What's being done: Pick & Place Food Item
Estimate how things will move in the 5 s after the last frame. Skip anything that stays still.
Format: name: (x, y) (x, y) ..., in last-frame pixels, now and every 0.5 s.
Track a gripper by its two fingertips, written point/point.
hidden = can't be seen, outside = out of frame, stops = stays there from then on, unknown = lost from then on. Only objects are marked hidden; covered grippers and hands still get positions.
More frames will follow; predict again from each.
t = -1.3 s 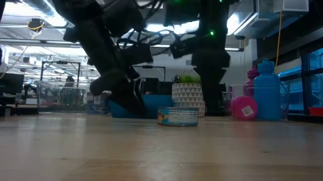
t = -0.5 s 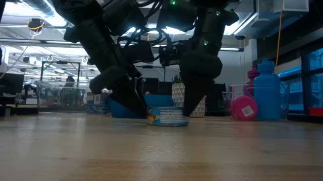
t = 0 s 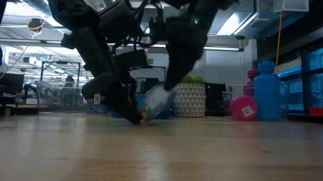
teal tuna can: (156, 103) (161, 103) (166, 103) (171, 104) (165, 103) (162, 103) (161, 103) stops
robot's left gripper: (145, 120)/(142, 123) (148, 119)/(145, 122) (156, 112)/(153, 114) (150, 117)/(147, 119) (133, 64)/(130, 66) (96, 28)/(91, 24) (96, 24)/(91, 20) (132, 23)/(127, 29) (161, 21)/(168, 7) (167, 45)/(178, 34) (172, 52)/(187, 43)
robot's right gripper: (165, 92)/(168, 93) (151, 81)/(154, 84) (158, 87)/(158, 89) (154, 69)/(155, 72) (188, 65)/(180, 66) (192, 60)/(177, 62) (181, 64)/(164, 65) (206, 9)/(200, 18) outside/(231, 6) outside/(279, 7) outside

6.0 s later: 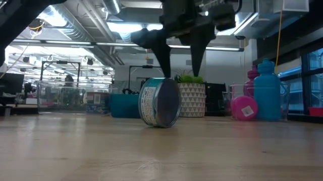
teal tuna can: (159, 103) (160, 103) (160, 103) (160, 103) (160, 103) (160, 103) (160, 103) (143, 74) (125, 45) (108, 31) (91, 38)
robot's left gripper: (168, 81)/(193, 78) (169, 83)/(194, 81) (167, 79)/(192, 77) (154, 72)/(180, 72) (155, 77)/(181, 77) (152, 91)/(179, 94) (143, 99)/(167, 104) (149, 95)/(160, 97) (143, 50)/(150, 51) (104, 23)/(108, 24) (92, 32)/(92, 37)

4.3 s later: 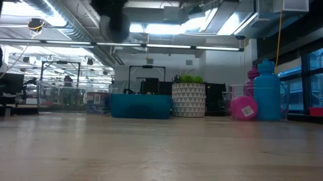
teal tuna can: (115, 28) (98, 35) (84, 47) (83, 58) (92, 69) (104, 79) (103, 81) (102, 83) (101, 84) (100, 87) (99, 88)
robot's left gripper: (114, 32)/(119, 34) (98, 27)/(99, 31) (81, 47)/(79, 52) (84, 52)/(82, 56) (91, 69)/(87, 73) (103, 80)/(100, 84) (102, 89)/(98, 93) (101, 85)/(94, 92) (102, 81)/(95, 87) (98, 83)/(91, 88) (110, 57)/(106, 62)
robot's right gripper: outside outside (298, 65)/(295, 68) (255, 53)/(255, 59) (245, 42)/(246, 54) (248, 49)/(248, 60) (252, 50)/(250, 64) (255, 51)/(252, 65) (255, 51)/(252, 65) (257, 51)/(254, 65) (236, 48)/(238, 56)

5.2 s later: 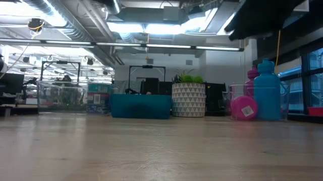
robot's left gripper: (115, 15)/(116, 14) (74, 5)/outside (70, 12)/(61, 2) (86, 9)/outside (89, 38)/(77, 28) (84, 63)/(70, 60) (83, 61)/(69, 58) (81, 61)/(65, 59) (84, 64)/(71, 63) stops
robot's right gripper: (225, 34)/(230, 41) (271, 23)/(257, 33) (292, 13)/(275, 33) (275, 9)/(250, 33) (285, 33)/(260, 53) (279, 61)/(258, 74) (268, 73)/(252, 85) (274, 46)/(256, 60) (298, 24)/(269, 43) stops

